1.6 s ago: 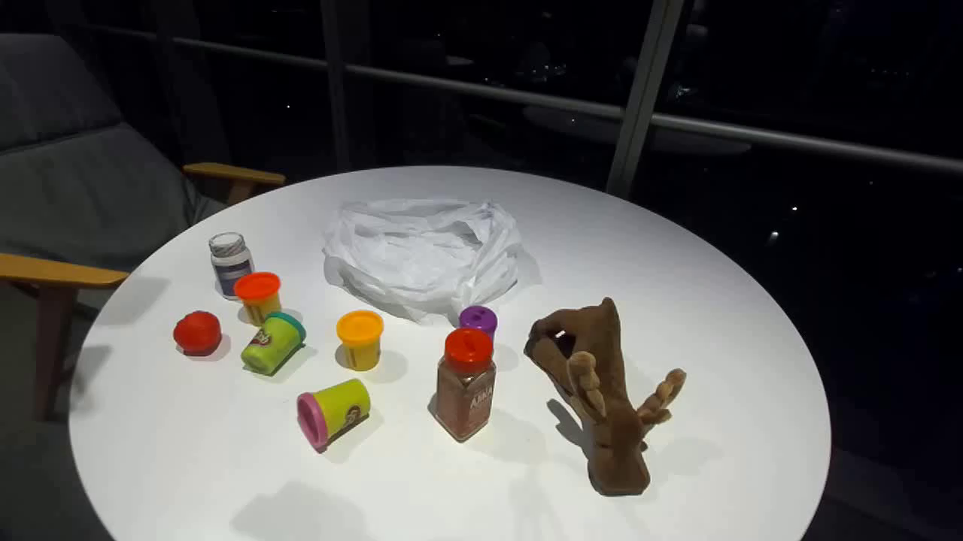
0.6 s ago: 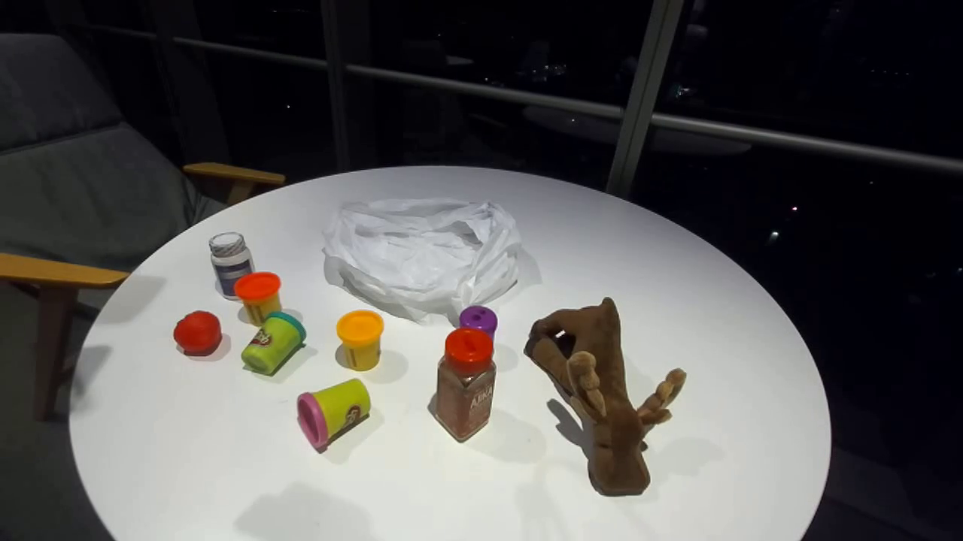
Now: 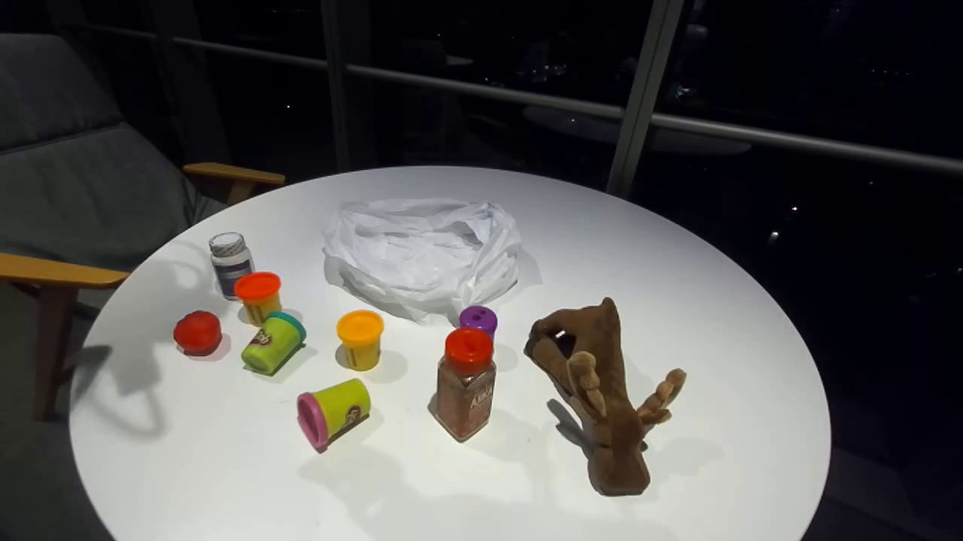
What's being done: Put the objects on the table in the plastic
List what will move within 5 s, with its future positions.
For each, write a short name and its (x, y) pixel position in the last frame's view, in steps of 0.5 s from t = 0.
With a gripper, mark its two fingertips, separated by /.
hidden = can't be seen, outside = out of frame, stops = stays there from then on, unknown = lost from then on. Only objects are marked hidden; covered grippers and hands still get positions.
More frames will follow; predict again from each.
spice jar with red lid: (465, 385) (465, 385) (465, 385) (465, 385) (467, 385) (469, 386) (471, 387) (478, 372) (475, 318) (444, 241) (439, 211)
gripper: outside (234, 243)/(203, 200) (341, 365)/(304, 313) (419, 405)/(383, 339) (491, 399)/(453, 332) (480, 381)/(446, 317) (488, 391)/(457, 336) (504, 380)/(481, 349) (485, 270)/(466, 245) (423, 147)/(409, 129) (454, 208)/(441, 192)

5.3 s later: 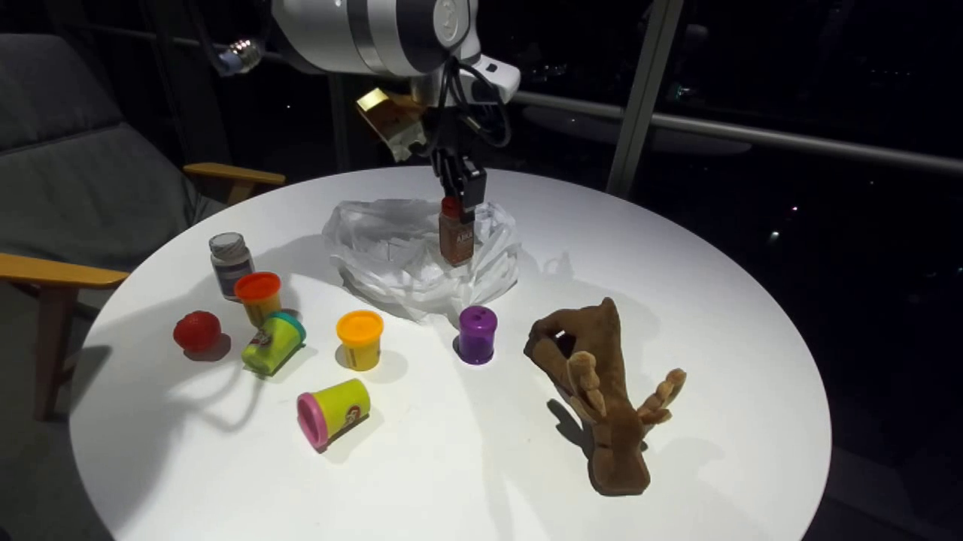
purple tub: (477, 335) (477, 335) (477, 335) (477, 335) (477, 335) (477, 335) (477, 335) (477, 335) (480, 331) (489, 280) (460, 180)
gripper: (467, 222)/(454, 208) (479, 217)/(452, 198) (469, 158)/(439, 135) (439, 241)/(412, 206) (436, 331)/(426, 277) (447, 344)/(450, 287) (468, 338)/(469, 286) (478, 351)/(480, 303) (486, 345)/(487, 318) (514, 296)/(512, 270) (465, 175)/(461, 155)

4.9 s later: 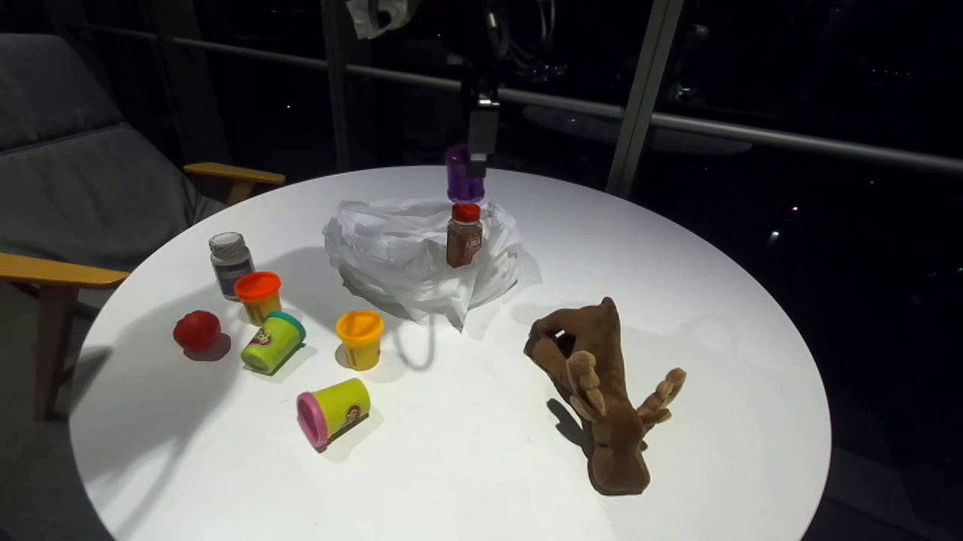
purple tub: (465, 173) (431, 224) (420, 257) (445, 261) (460, 266) stops
gripper: (479, 179)/(475, 159) (409, 227)/(406, 208) (435, 269)/(431, 250) (464, 266)/(459, 247) (470, 267)/(464, 248) (482, 263)/(472, 227) (466, 207)/(454, 167) (359, 235)/(341, 194) (310, 311)/(285, 269) (340, 352)/(316, 305) (361, 371)/(343, 319)

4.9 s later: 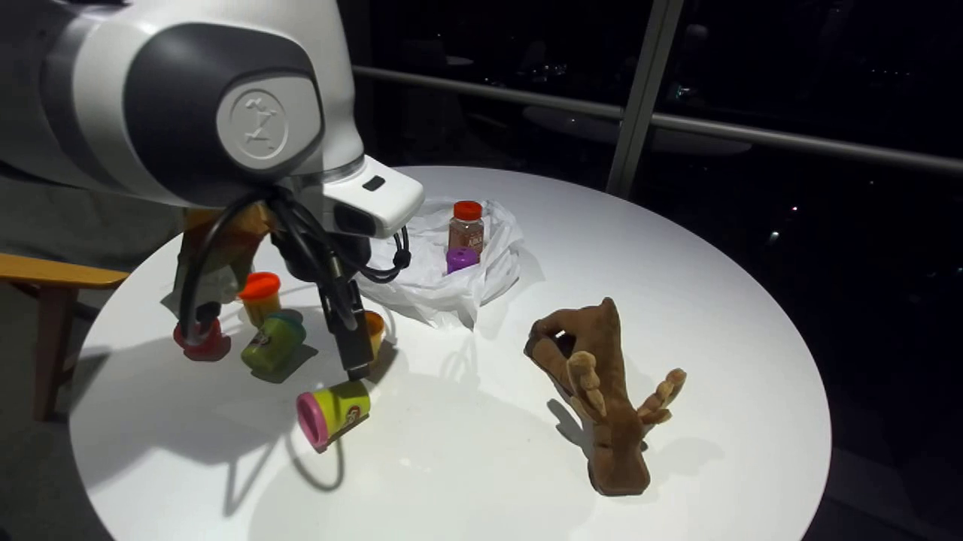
yellow tub with light orange lid: (360, 340) (358, 341) (377, 275) (397, 215) (414, 217) (421, 257) (413, 270) stops
gripper: (359, 374)/(341, 321) (371, 354)/(357, 312) (371, 342)/(360, 316) (417, 195)/(399, 178) (426, 230)/(409, 214) (434, 261)/(419, 244) (425, 274)/(407, 250) (438, 207)/(412, 176) (315, 219)/(286, 188) (241, 282)/(202, 253) (233, 324)/(175, 297)

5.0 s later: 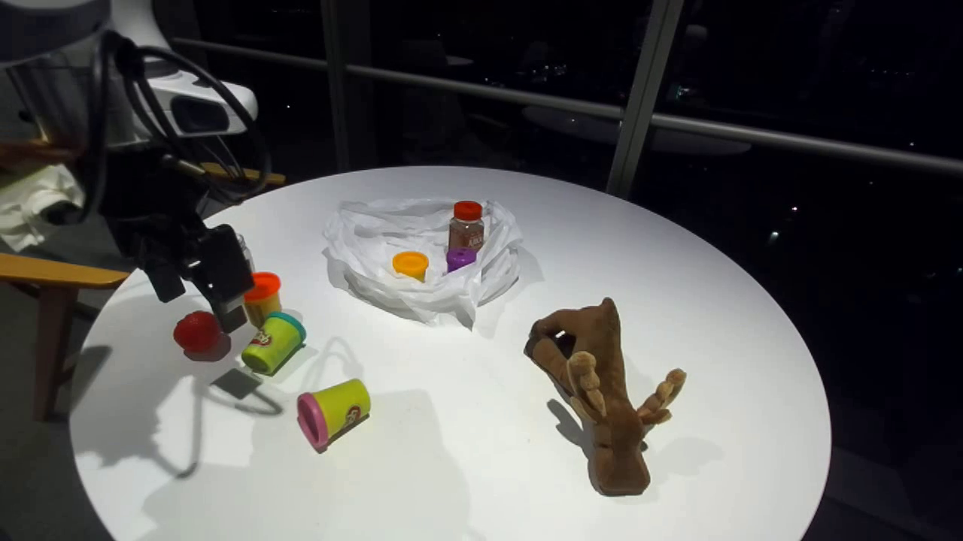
green tub with teal lid: (274, 343) (274, 343) (274, 343) (274, 343) (276, 342) (291, 319) (319, 221) (362, 209) (390, 217) (404, 218) (408, 230)
gripper: (233, 324)/(175, 297) (236, 366)/(169, 336) (265, 357)/(198, 330) (286, 355)/(222, 329) (295, 359)/(248, 339) (309, 343)/(282, 330) (335, 227)/(312, 212) (373, 230)/(357, 214) (404, 225)/(391, 210) (407, 229)/(396, 215) (420, 202)/(399, 172)

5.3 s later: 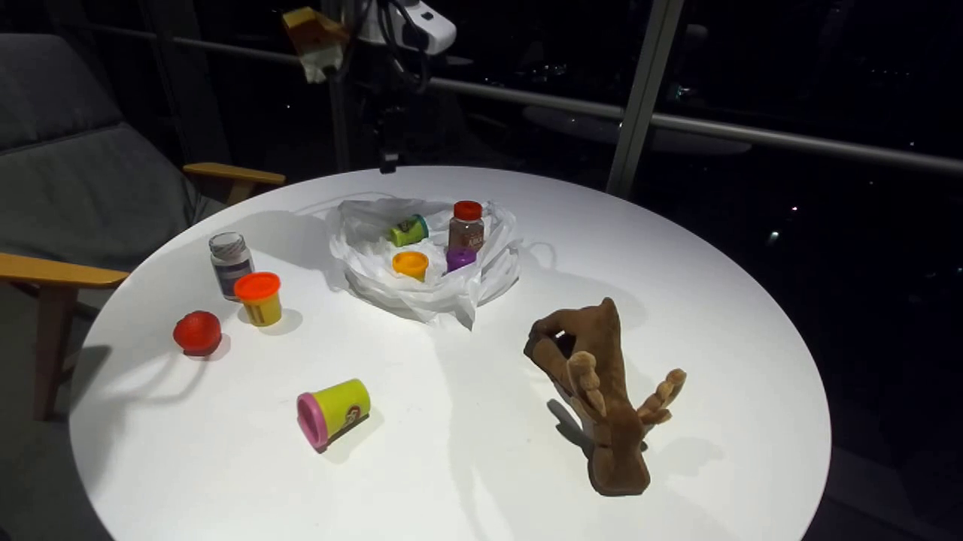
white bottle with dark label: (232, 266) (232, 266) (232, 266) (232, 266) (232, 266) (232, 266) (231, 267) (231, 268) (276, 224) (344, 207) (410, 223)
gripper: (388, 172)/(369, 143) (253, 156)/(251, 131) (201, 223)/(206, 200) (214, 250)/(218, 226) (246, 265)/(250, 234) (246, 259)/(247, 226) (232, 257)/(231, 225) (228, 260)/(227, 243) (258, 224)/(255, 209) (355, 177)/(350, 163) (409, 217)/(405, 203)

